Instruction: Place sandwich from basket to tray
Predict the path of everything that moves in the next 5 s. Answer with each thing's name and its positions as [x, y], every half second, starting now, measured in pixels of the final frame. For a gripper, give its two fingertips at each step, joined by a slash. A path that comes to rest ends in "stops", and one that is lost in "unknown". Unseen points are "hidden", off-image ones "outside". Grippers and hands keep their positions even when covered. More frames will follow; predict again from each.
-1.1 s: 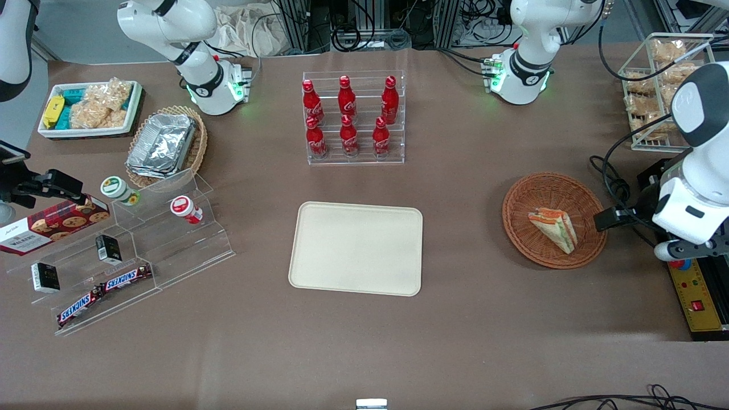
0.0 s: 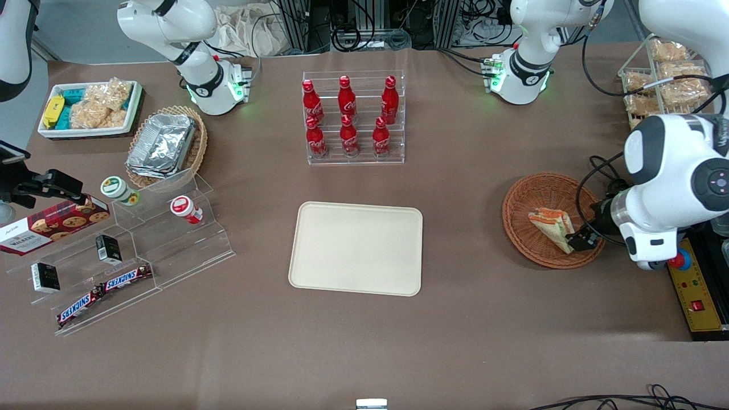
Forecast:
wrapped triangular sandwich: [555, 228] [555, 228] [555, 228] [554, 228] [552, 228] [550, 228] [529, 229] [459, 237] [422, 246] [399, 254] [395, 257]
right gripper: [573, 246]/[568, 238] [559, 240]/[561, 230] [550, 234]/[557, 224] [556, 233]/[563, 224] [553, 233]/[561, 223] [550, 232]/[559, 223] [526, 234]/[538, 227] [450, 245]/[469, 245] [412, 255]/[429, 255] [389, 264]/[409, 264] [407, 265]/[435, 264]

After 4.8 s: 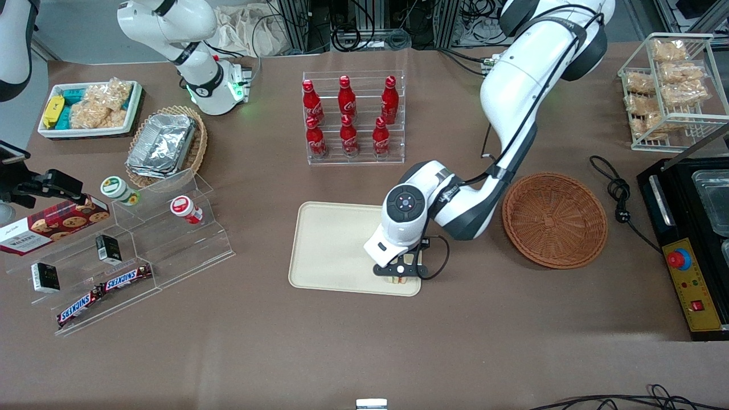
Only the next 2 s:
right gripper: [385, 268]/[410, 268] [438, 262]/[470, 259] [499, 246]/[519, 238] [561, 230]/[569, 217] [621, 214]/[617, 196]

